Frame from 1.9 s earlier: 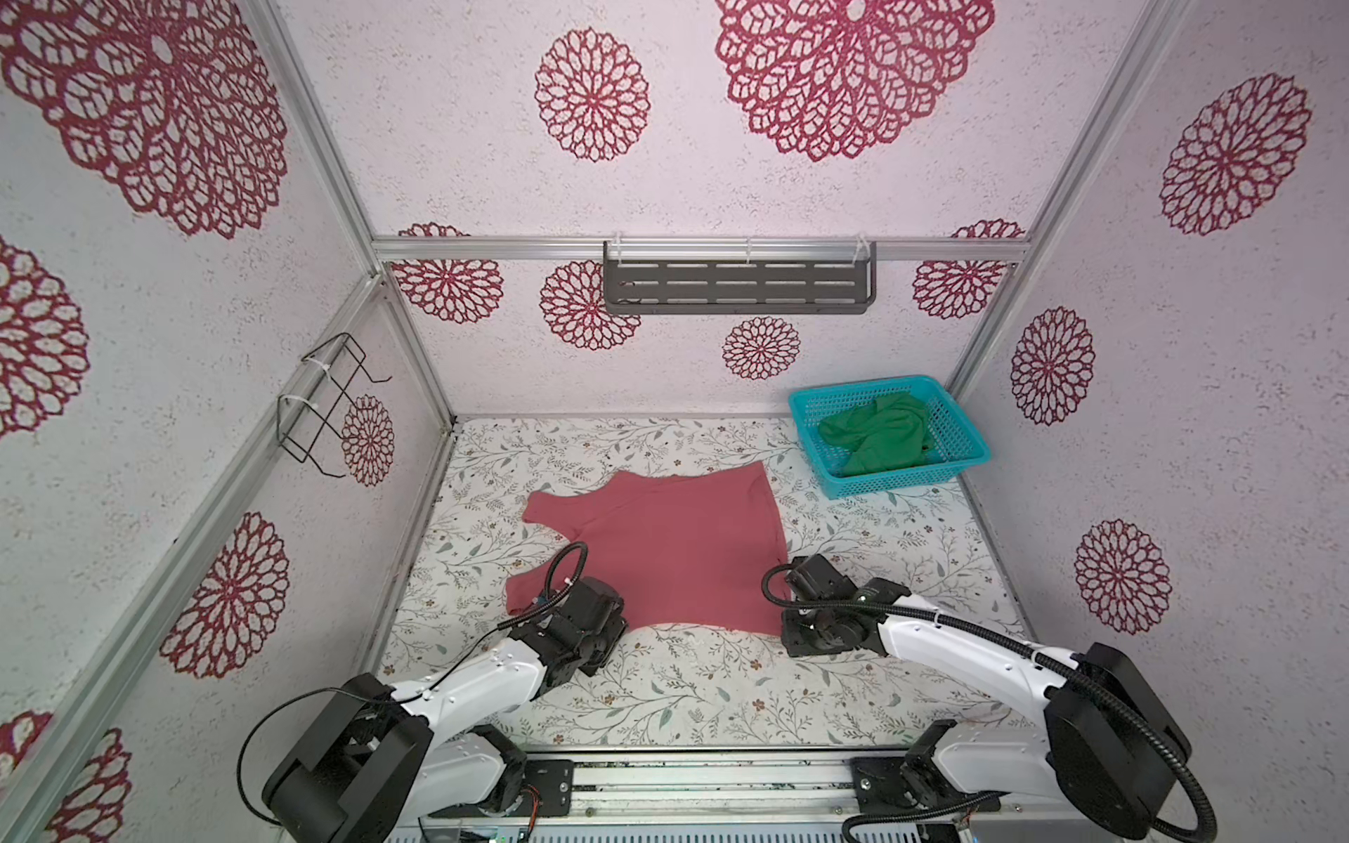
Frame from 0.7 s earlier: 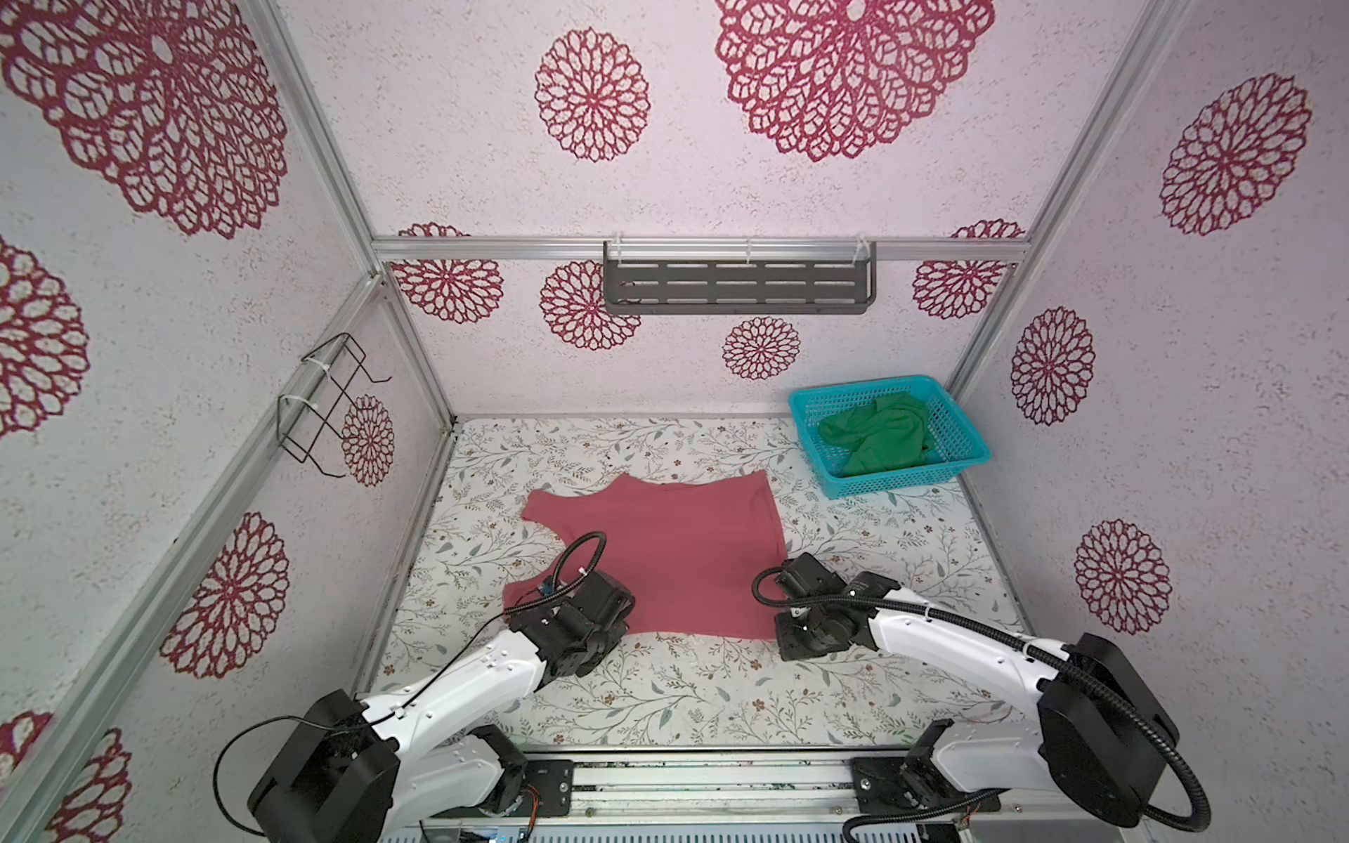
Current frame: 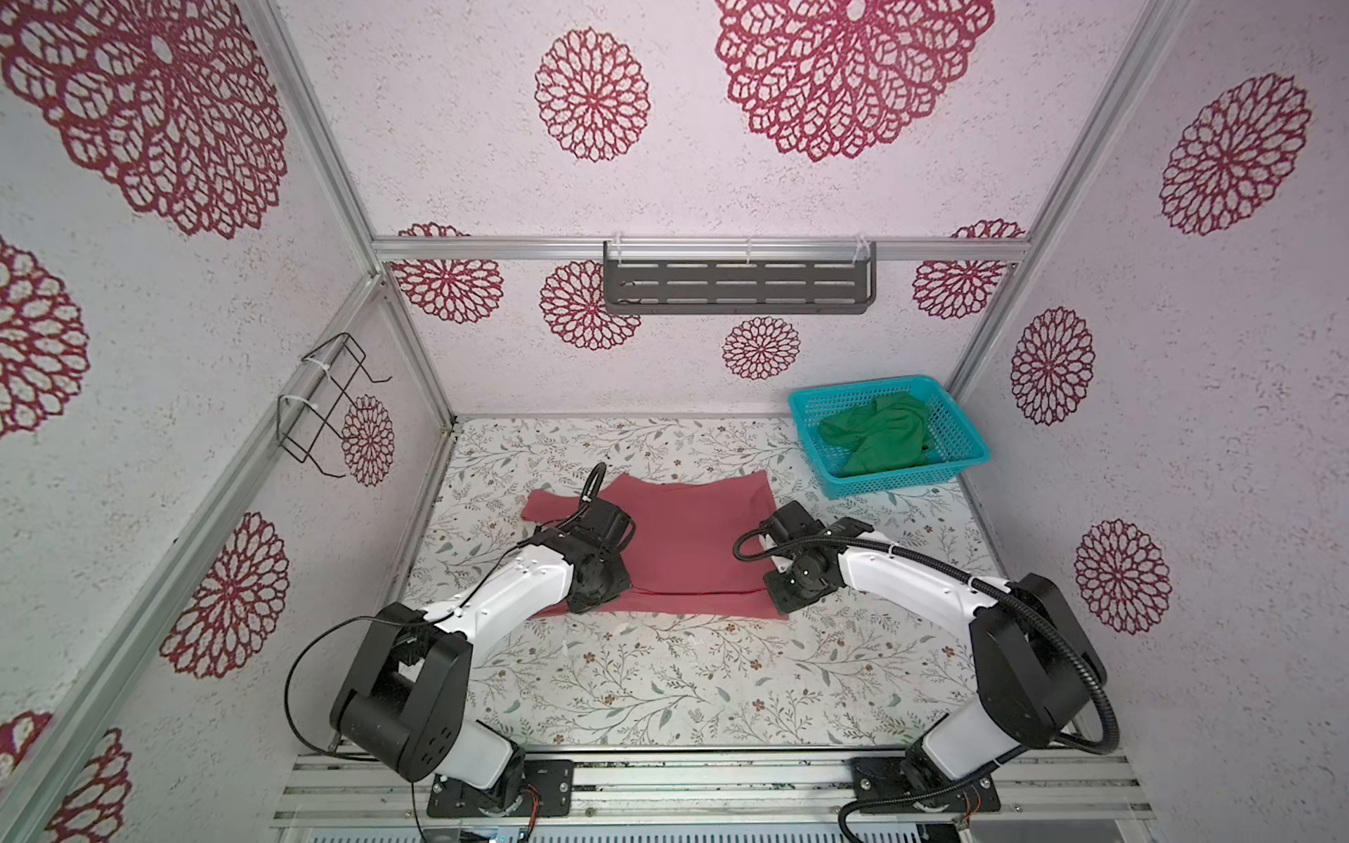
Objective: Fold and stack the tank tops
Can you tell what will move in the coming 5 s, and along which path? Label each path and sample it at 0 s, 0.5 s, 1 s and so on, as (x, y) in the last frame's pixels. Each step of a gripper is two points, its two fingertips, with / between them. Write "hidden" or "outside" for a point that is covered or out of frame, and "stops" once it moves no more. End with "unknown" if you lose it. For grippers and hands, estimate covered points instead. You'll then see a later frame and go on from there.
red tank top: (664, 546) (662, 541) (662, 540) (662, 540) (662, 540) (662, 540) (662, 540) (662, 540) (663, 546) (666, 563) (668, 573)
robot's left gripper: (607, 593)/(609, 592) (603, 571)/(606, 571) (596, 557)/(615, 554) (544, 561)/(577, 553) (496, 619)/(523, 602) (516, 606)/(517, 606) (512, 596)/(519, 593) (485, 544)/(523, 528) (621, 576)/(646, 569) (600, 634)/(629, 621) (606, 498)/(634, 492)
robot's right gripper: (785, 598)/(786, 598) (780, 566)/(781, 566) (781, 555)/(787, 553) (784, 547)/(801, 543) (767, 575)/(780, 575) (772, 581)/(785, 581) (787, 576)/(799, 575) (786, 553)/(803, 552) (769, 563)/(784, 563) (782, 617)/(799, 616) (771, 524)/(789, 523)

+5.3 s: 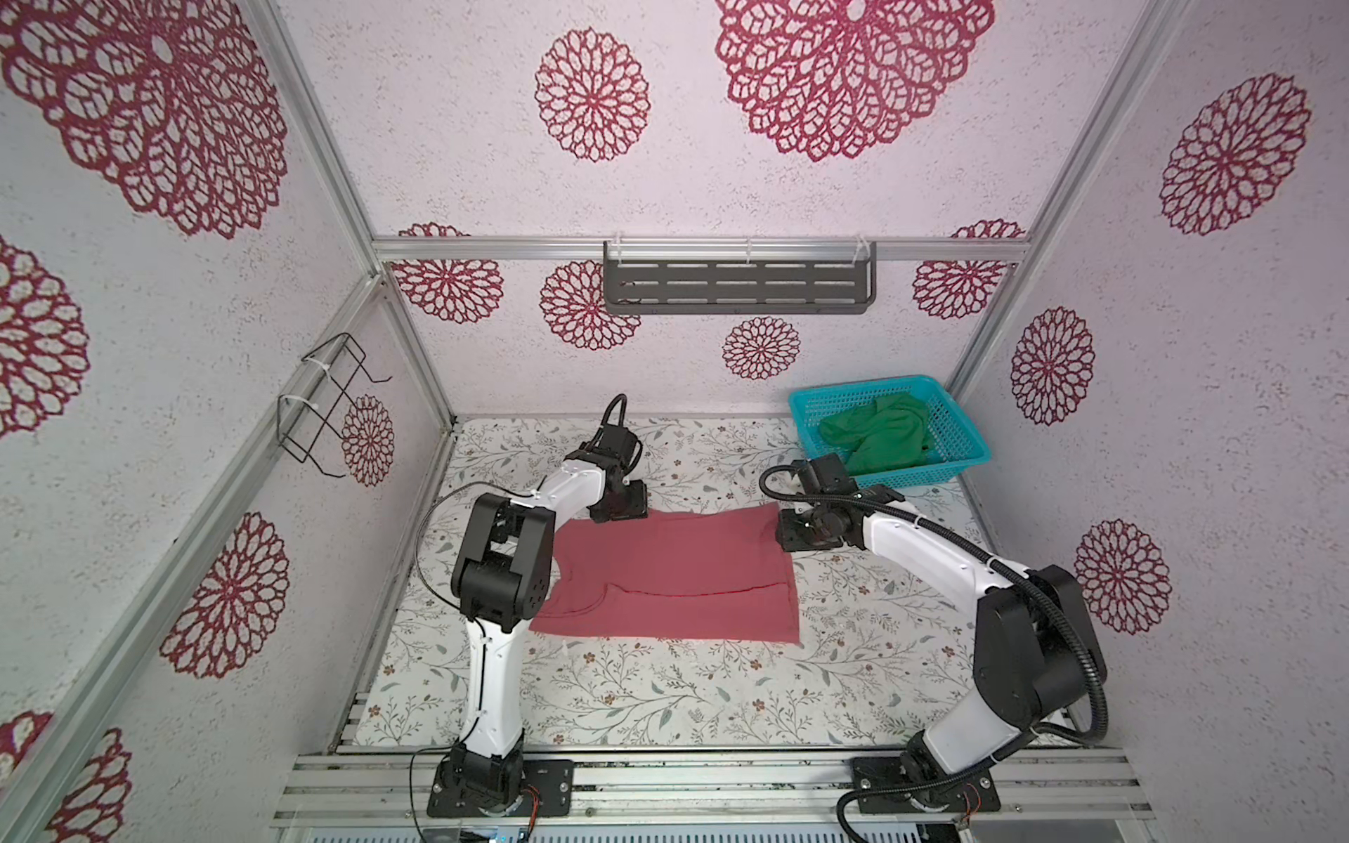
robot's left gripper: (616, 513)/(644, 510) (621, 498)/(645, 496) (630, 500)/(638, 499) (630, 499)/(631, 499) (626, 499)/(627, 499) (622, 494)/(624, 494) (617, 524)/(619, 524) (598, 589)/(612, 584) (551, 541)/(575, 528) (524, 550)/(534, 544) (503, 593)/(508, 589)
robot's right gripper: (776, 537)/(794, 536) (776, 540)/(794, 540) (775, 508)/(792, 508) (768, 505)/(784, 503) (778, 496)/(779, 496) (782, 500)/(783, 500) (789, 526)/(790, 526) (784, 595)/(796, 592) (777, 553)/(796, 552) (762, 561)/(776, 560) (767, 576)/(782, 578)

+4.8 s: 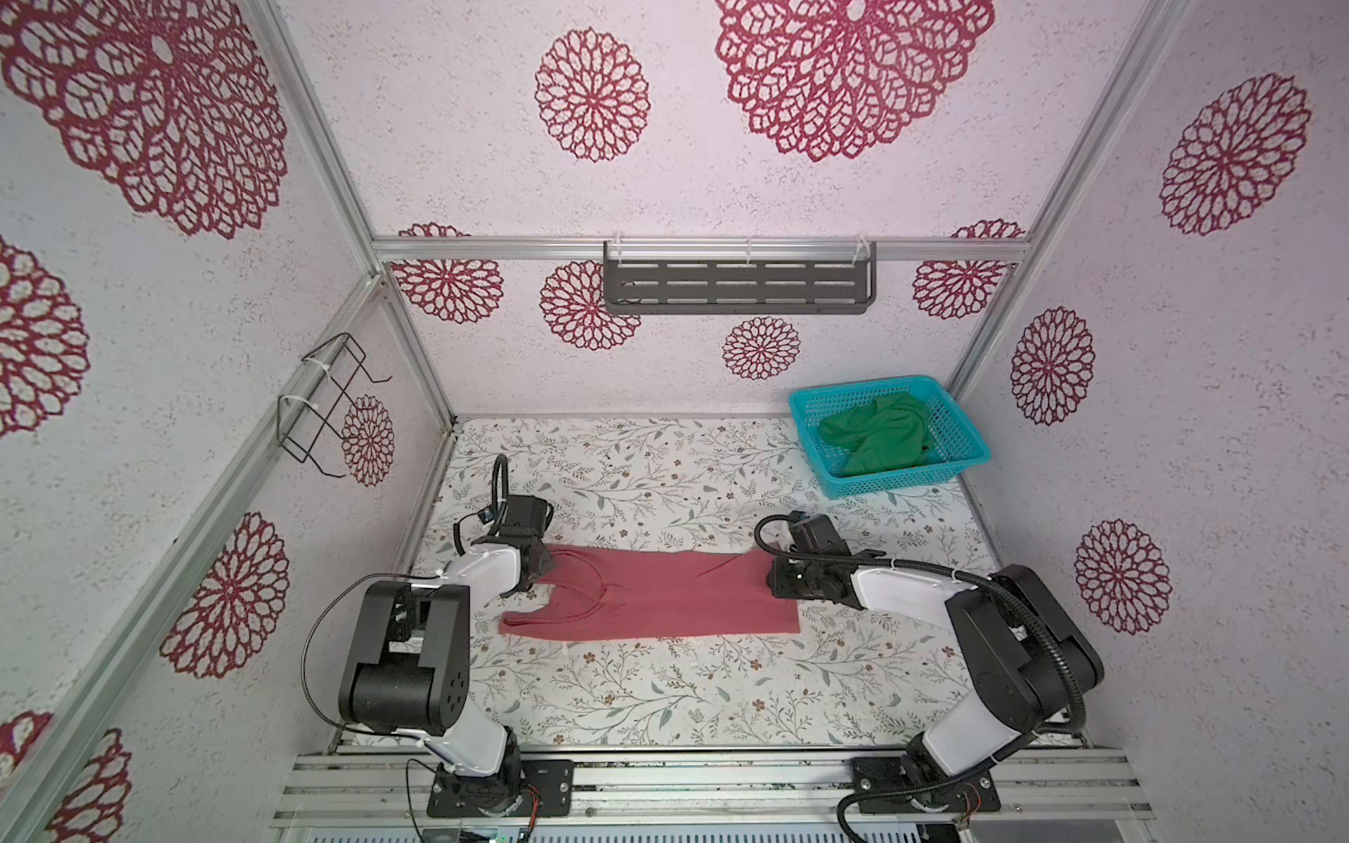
red tank top: (660, 594) (660, 594) (660, 594) (660, 594) (660, 594) (663, 591) (680, 566) (690, 556) (693, 561) (687, 564) (679, 563)
robot's left gripper: (518, 570)/(519, 570) (492, 581)/(519, 562) (523, 553)/(552, 536) (608, 594)/(628, 587) (587, 613)/(608, 605) (580, 609)/(601, 600) (591, 567)/(611, 557) (625, 501)/(656, 497) (643, 516)/(663, 511) (653, 500)/(680, 496) (616, 547)/(653, 537)
robot's right gripper: (768, 580)/(781, 581) (771, 568)/(801, 571) (768, 563)/(787, 562) (773, 594)/(790, 595) (786, 595)/(811, 595) (761, 564)/(773, 562) (770, 590)/(784, 589) (759, 583)/(787, 585) (758, 602)/(772, 601) (714, 632)/(742, 629) (750, 620)/(774, 622)

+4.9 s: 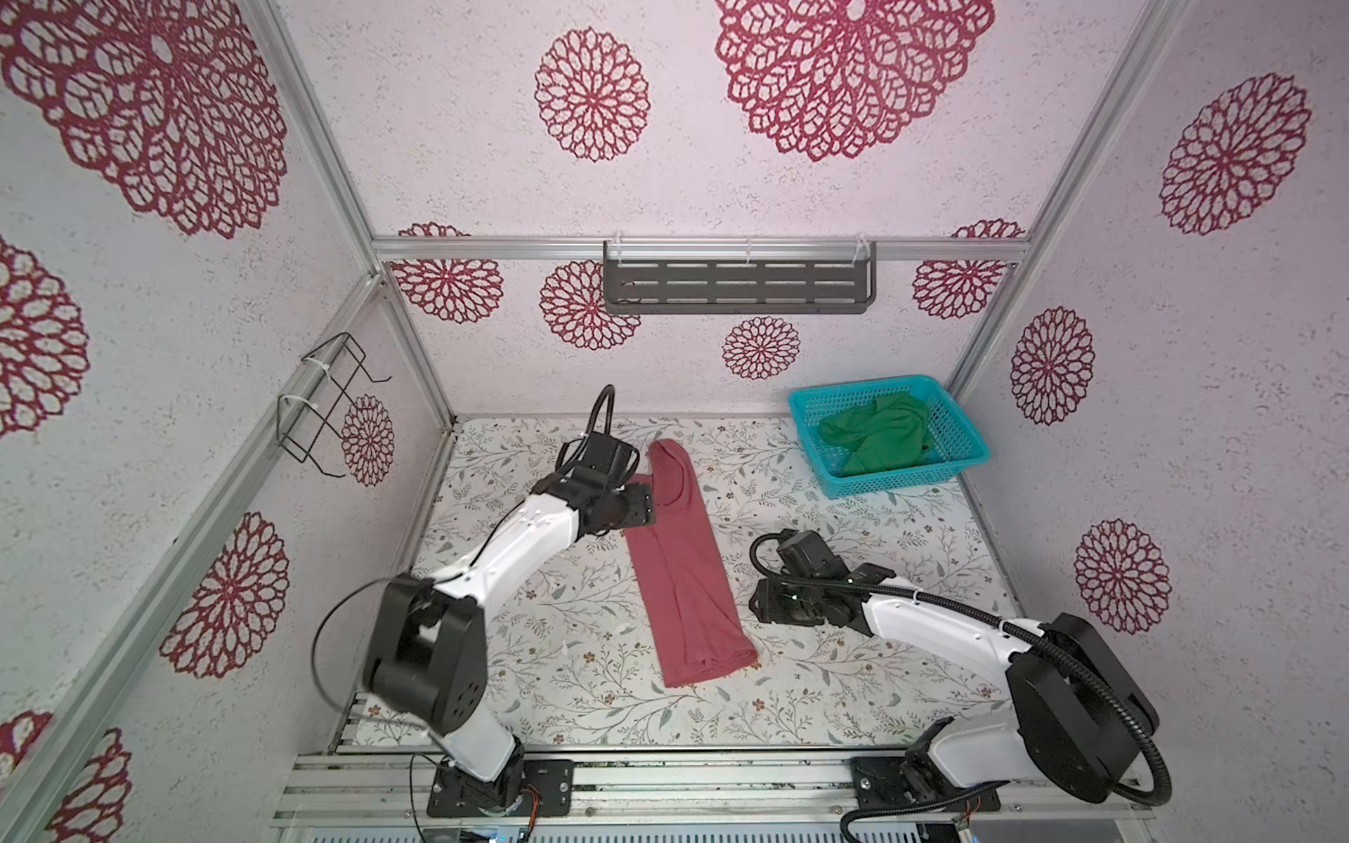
red tank top: (679, 563) (679, 563) (679, 563) (673, 574) (666, 560) (660, 536) stops
robot's left gripper: (615, 516)/(654, 509) (624, 684)/(654, 662) (669, 679)/(680, 668) (655, 684)/(656, 684) (630, 655)/(631, 655) (609, 582)/(610, 581) (615, 530)/(621, 526) (592, 479)/(608, 469) (626, 542)/(638, 535) (581, 467)/(599, 458) (632, 532)/(651, 524)
robot's right gripper: (748, 607)/(773, 609) (741, 642)/(765, 645) (731, 647)/(753, 650) (742, 668)/(745, 668) (721, 641)/(722, 641) (707, 562)/(708, 562) (701, 527)/(709, 526) (729, 465)/(750, 463) (694, 545)/(706, 543) (706, 466)/(721, 464) (703, 524)/(712, 524)

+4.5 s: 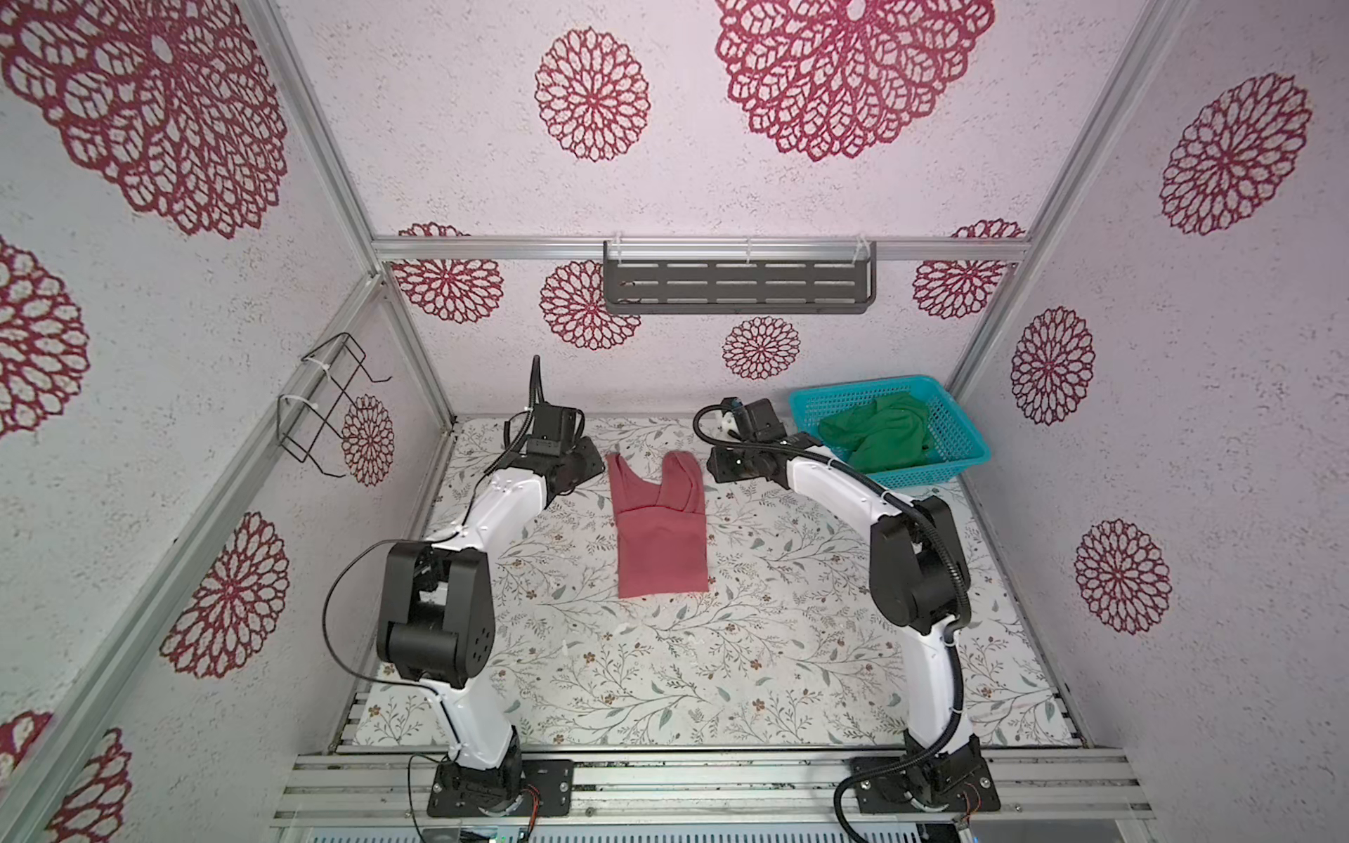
red tank top: (662, 529) (660, 535) (659, 540) (658, 546) (658, 546) (658, 546) (658, 546) (661, 554) (664, 577) (660, 563) (660, 559)
robot's left gripper: (581, 467)/(599, 458) (632, 532)/(651, 524) (628, 588)/(645, 580) (603, 602)/(628, 588) (618, 641)/(637, 619) (621, 633)/(632, 618) (623, 621)/(630, 613) (625, 622)/(625, 622) (615, 628)/(615, 628) (597, 581)/(598, 581) (605, 537)/(605, 537)
robot's right gripper: (706, 466)/(721, 464) (703, 524)/(712, 524) (696, 569)/(705, 569) (718, 582)/(737, 583) (697, 612)/(720, 618) (691, 607)/(706, 613) (689, 601)/(704, 607) (703, 613)/(704, 613) (707, 637)/(708, 637) (701, 583)/(702, 583) (706, 551)/(707, 551)

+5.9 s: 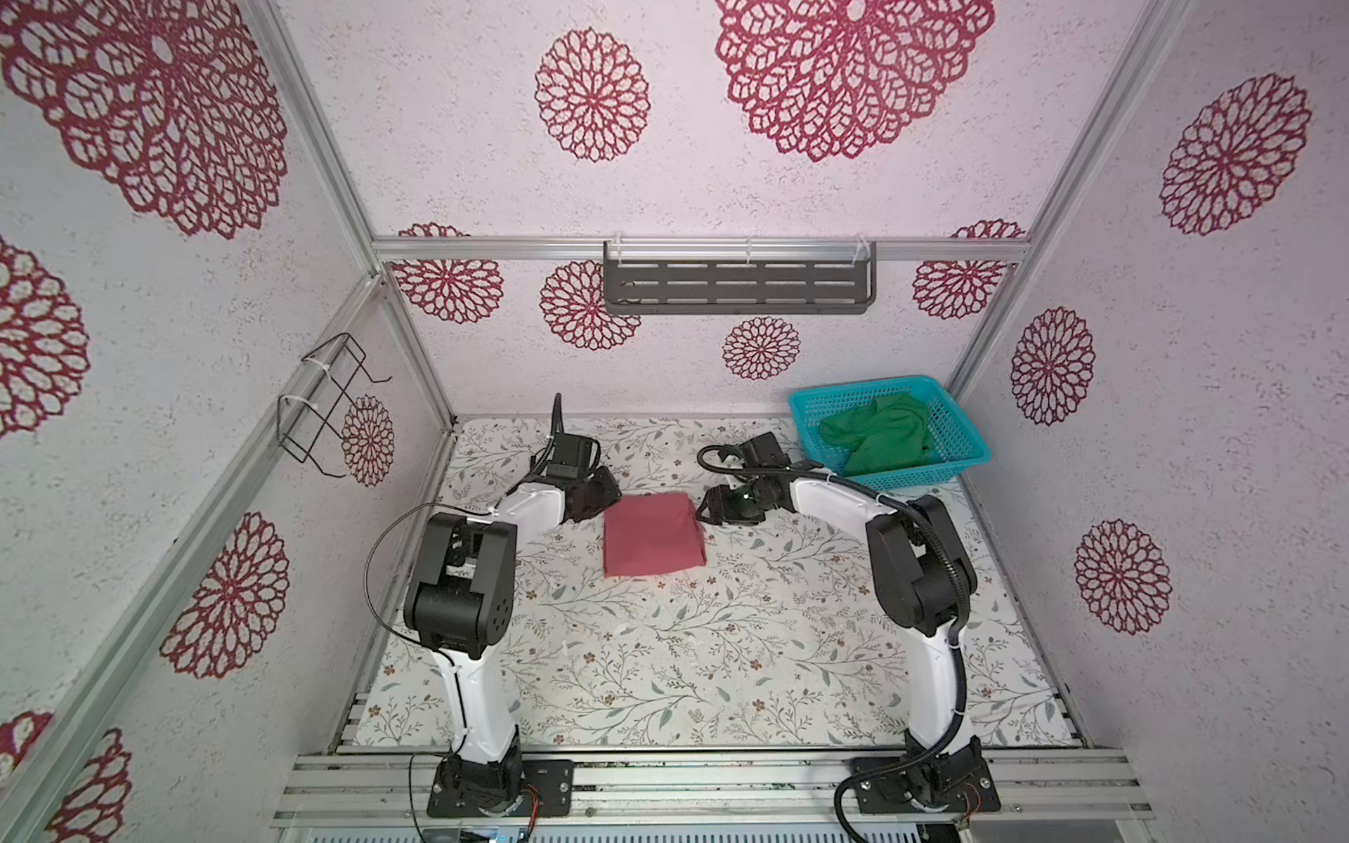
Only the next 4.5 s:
robot's left gripper: (605, 496)/(616, 489) (601, 480)/(622, 467) (603, 532)/(621, 521) (626, 463)/(648, 453) (666, 500)/(687, 493) (594, 496)/(616, 484) (601, 500)/(608, 495) (606, 510)/(607, 510) (608, 513)/(617, 505) (603, 489)/(610, 484)
robot's right gripper: (698, 514)/(720, 515) (698, 494)/(711, 493) (680, 544)/(690, 545) (705, 517)/(720, 518) (735, 557)/(750, 558) (701, 510)/(725, 510) (694, 510)/(715, 511) (691, 514)/(712, 514) (679, 527)/(699, 526) (680, 525)/(700, 525)

